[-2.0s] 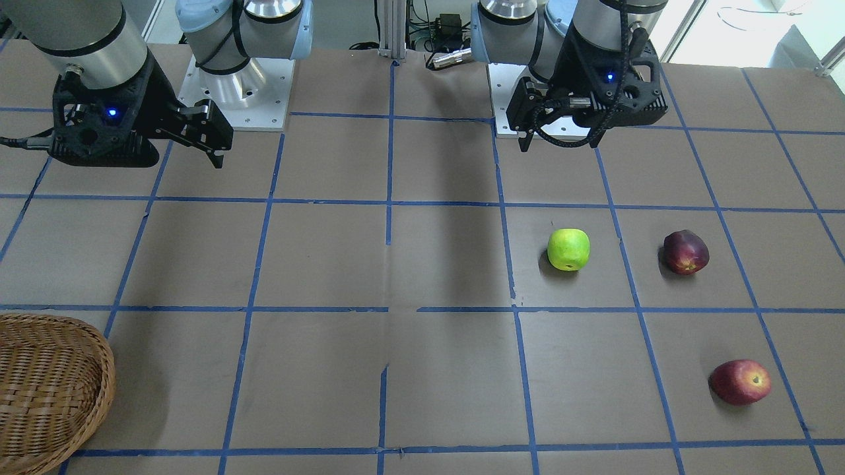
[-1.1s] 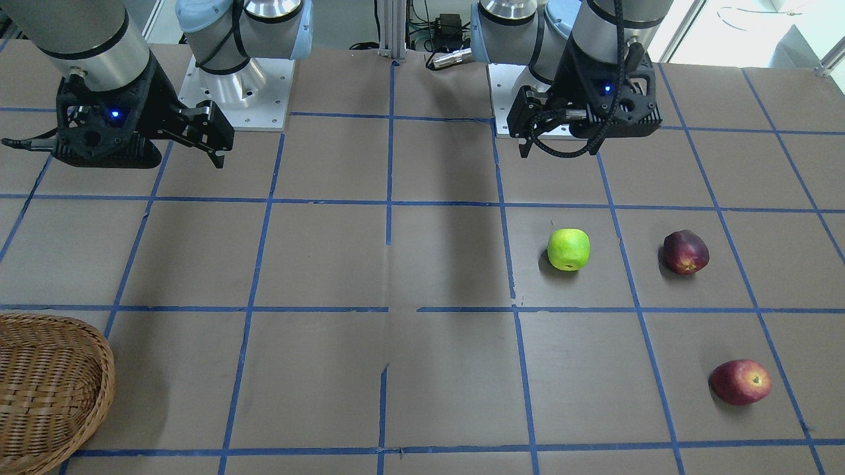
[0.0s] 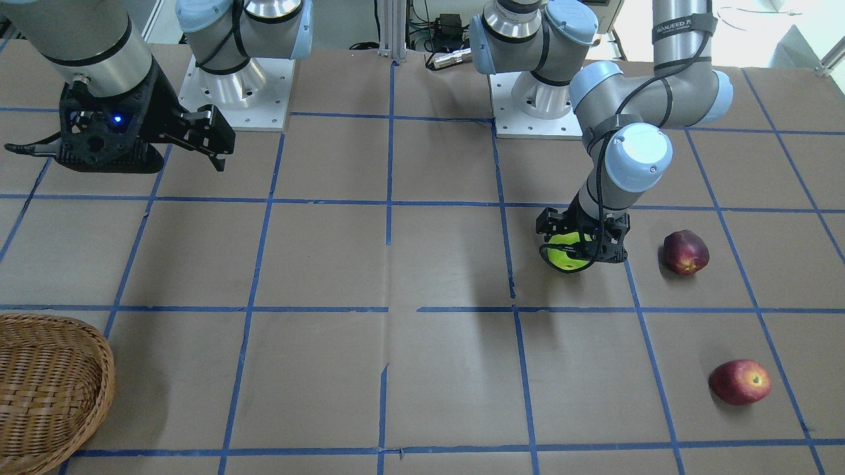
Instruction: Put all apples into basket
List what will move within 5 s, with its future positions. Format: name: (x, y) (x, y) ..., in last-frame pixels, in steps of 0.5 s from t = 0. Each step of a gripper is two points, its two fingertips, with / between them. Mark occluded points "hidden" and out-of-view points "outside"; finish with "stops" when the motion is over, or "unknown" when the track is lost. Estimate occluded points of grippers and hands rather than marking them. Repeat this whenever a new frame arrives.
green apple: (569, 249) (563, 256) (556, 263) (481, 281) (407, 299) (392, 302) stops
robot's left gripper: (593, 242)/(548, 238) (584, 248)/(542, 245) (551, 262)/(513, 267) (446, 276)/(407, 284) (416, 285)/(370, 296) (477, 275)/(427, 285) (619, 255)/(564, 253) (716, 245)/(662, 234) (718, 251)/(672, 239) (702, 255)/(659, 244) (712, 258)/(668, 248)
robot's right gripper: (220, 166)/(150, 165) (224, 173)/(156, 172) (218, 158)/(147, 156) (217, 142)/(146, 139) (216, 166)/(146, 164) (224, 227)/(158, 226) (317, 266)/(258, 271) (408, 290)/(357, 300) (423, 282)/(376, 294) (422, 288)/(376, 299) (417, 296)/(377, 306)

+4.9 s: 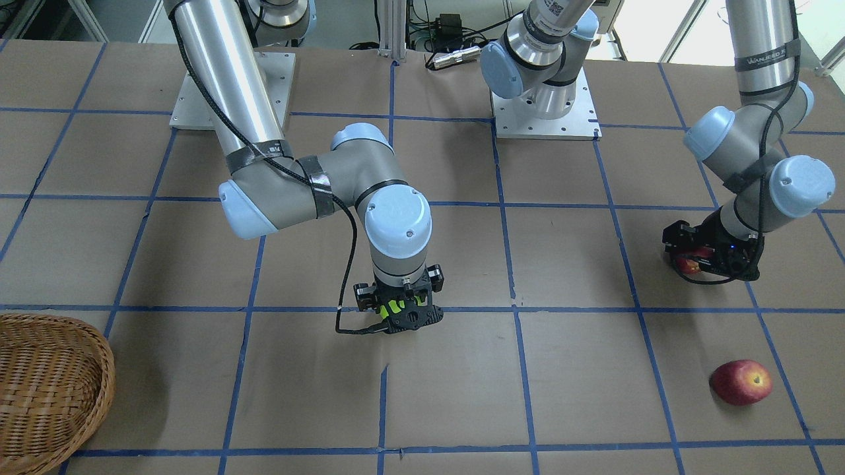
green apple: (396, 306) (308, 320) (119, 348) hidden hidden hidden hidden hidden hidden hidden hidden
dark purple-red apple: (689, 253) (696, 251) (696, 251) (652, 259) (592, 270) (518, 282) (444, 295) (388, 305) (391, 307) stops
robot's left gripper: (711, 258)/(668, 248) (713, 265)/(669, 255) (707, 263)/(671, 255) (699, 264)/(665, 257) (611, 287)/(572, 288) (456, 298)/(417, 303) (415, 308)/(377, 312) (421, 301)/(373, 306) (495, 312)/(441, 318) (682, 351)/(623, 348) (789, 376)/(731, 367)
robot's right gripper: (419, 295)/(376, 305) (374, 315)/(326, 320) (164, 348)/(108, 340) outside outside outside outside (91, 325)/(24, 327) (238, 318)/(176, 318) (356, 330)/(302, 321) (416, 324)/(367, 314)

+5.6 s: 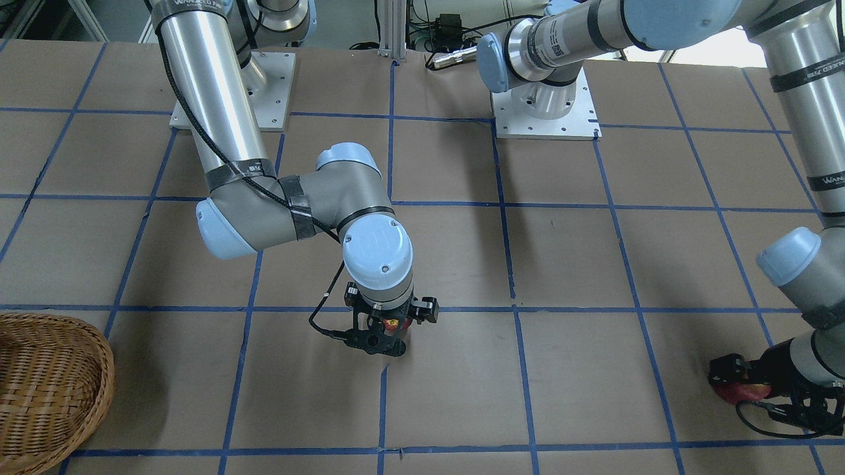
dark purple-red apple: (393, 313) (370, 320) (347, 327) (267, 331) (120, 330) (3, 330) hidden (6, 412) (16, 427) (28, 418) (32, 416)
red apple: (741, 383) (711, 367) (681, 350) (610, 330) (491, 304) (395, 286) (396, 296) (396, 298) (396, 298) (396, 298) hidden
robot's left gripper: (763, 392)/(714, 379) (762, 387)/(715, 375) (729, 366)/(690, 358) (602, 321)/(564, 321) (442, 295)/(404, 300) (423, 283)/(378, 287) (474, 244)/(422, 251) (543, 169)/(486, 173) (572, 147)/(511, 145) (594, 151)/(531, 148) (598, 151)/(536, 149)
robot's right gripper: (417, 317)/(370, 307) (413, 309)/(368, 299) (397, 318)/(358, 308) (269, 335)/(224, 319) (83, 320)/(30, 314) (4, 348)/outside outside outside (151, 338)/(83, 337) (325, 312)/(267, 307) (392, 305)/(340, 300)

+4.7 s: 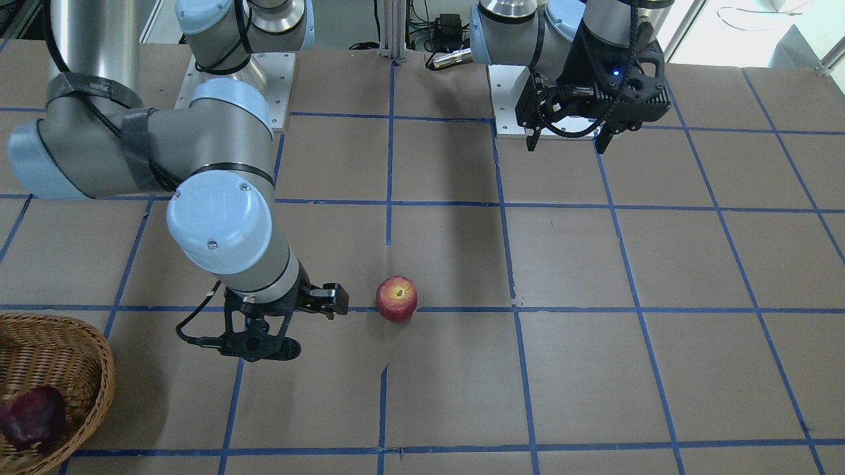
red apple: (396, 298) hidden hidden hidden hidden hidden hidden (16, 348) (11, 368) (7, 389) (3, 398)
robot's right gripper: (354, 309)/(299, 303) (406, 303)/(355, 299) (421, 302)/(372, 298) (420, 298)/(373, 295) (414, 293)/(374, 290) (388, 307)/(347, 302) (212, 343)/(166, 329) (53, 339)/(2, 331) (2, 349)/outside (1, 362)/outside outside

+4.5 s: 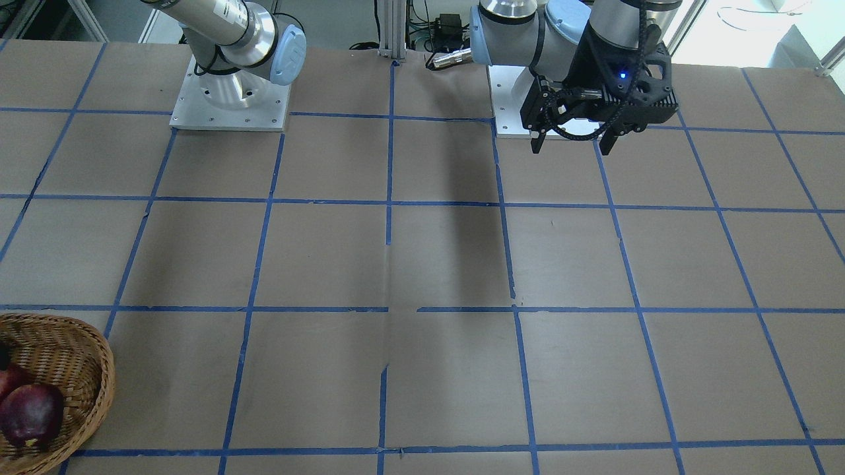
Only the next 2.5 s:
robot's right gripper: (1, 362)/outside outside (55, 232)/outside (162, 147)/(89, 142) (216, 140)/(149, 136) (219, 135)/(150, 131)

